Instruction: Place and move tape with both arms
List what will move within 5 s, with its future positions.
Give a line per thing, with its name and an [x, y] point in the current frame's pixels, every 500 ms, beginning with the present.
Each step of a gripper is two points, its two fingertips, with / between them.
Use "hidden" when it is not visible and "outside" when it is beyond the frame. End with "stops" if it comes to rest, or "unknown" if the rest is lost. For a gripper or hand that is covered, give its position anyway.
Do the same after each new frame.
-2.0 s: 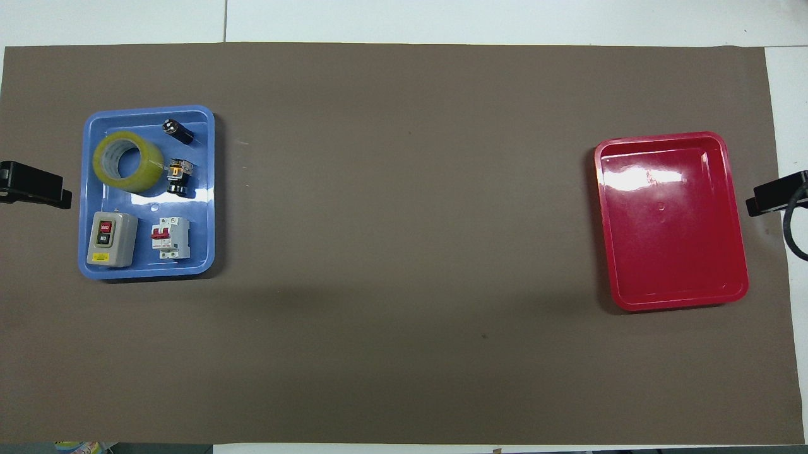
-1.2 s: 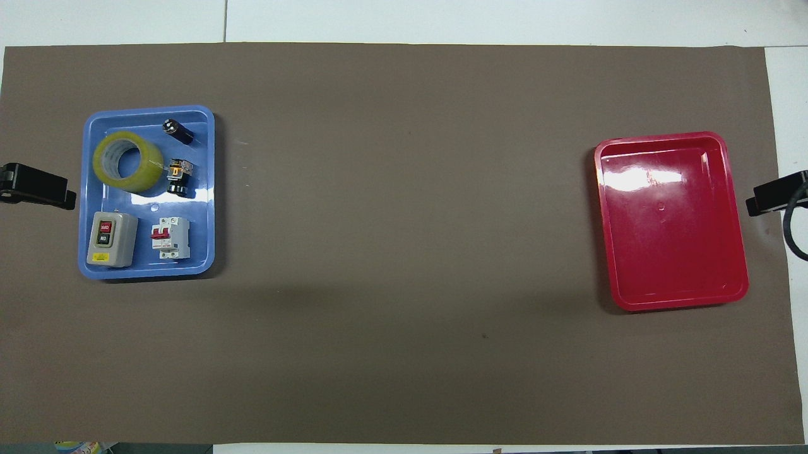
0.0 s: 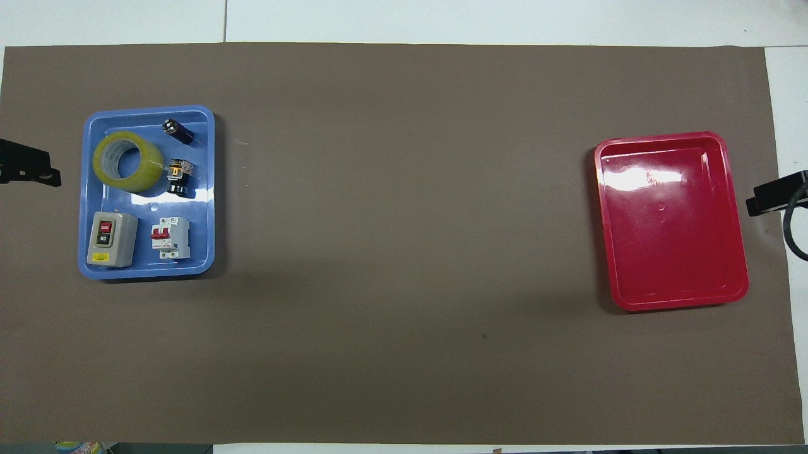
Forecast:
yellow tape roll: [128, 161] [128, 161] [128, 161] [128, 161] [130, 165] [142, 162] [197, 165] [334, 191] [395, 208] stops
robot's left gripper: [50, 177]/outside [81, 149]/[29, 176] [104, 151]/[63, 176] [124, 163]/[88, 185] [116, 176]/[107, 182] [98, 174]/[88, 179] [178, 171]/[166, 174] [318, 195]/[307, 198] [378, 210]/[368, 212] [385, 211]/[364, 215] [383, 194]/[338, 205]

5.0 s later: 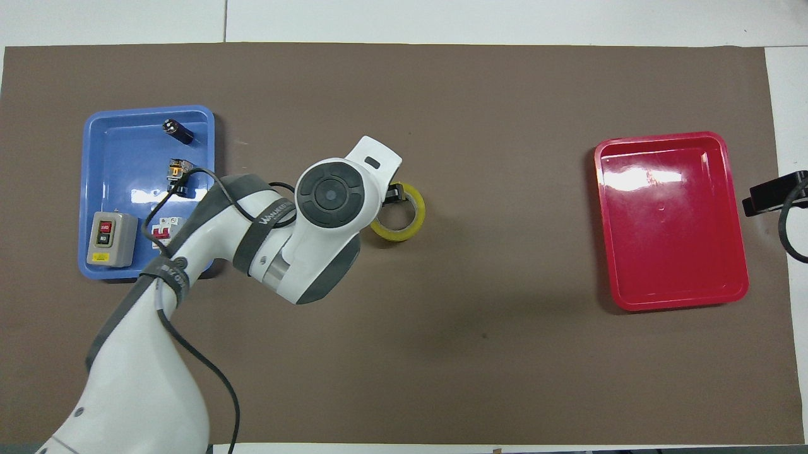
yellow tape roll: [396, 211] [396, 211] [396, 211] [396, 211] [396, 211] [396, 211] [396, 211] [435, 198] [544, 193] [631, 204] [664, 212]
robot's left gripper: [383, 194]/[338, 205] [262, 180]/[208, 188] [110, 171]/[45, 184] [57, 185]/outside [57, 195]/outside [77, 197]/[7, 202] [69, 197]/outside stops
robot's right gripper: outside/[754, 206] outside/[735, 200] [576, 181]/[519, 186] [455, 196]/[408, 193] [445, 205]/[399, 204] [440, 211]/[399, 212] [427, 212]/[414, 212] [457, 200]/[447, 201] [581, 178]/[570, 180] [687, 189]/[677, 192] [697, 201]/[687, 204]

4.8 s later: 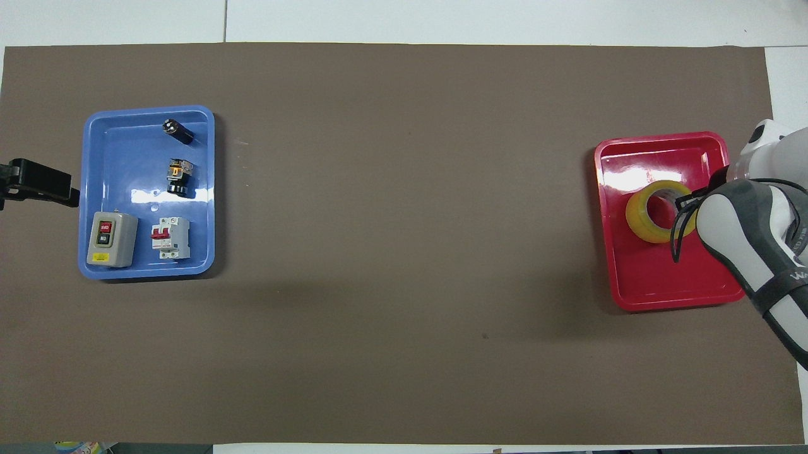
robot's right gripper: [694, 200]/[684, 203] [701, 202]/[691, 205] [708, 192]/[682, 200] [774, 162]/[718, 180] [793, 160]/[727, 175] outside/[746, 213] outside/[752, 216] outside/[756, 223] outside/[757, 215] outside/[773, 209] outside/[773, 208]

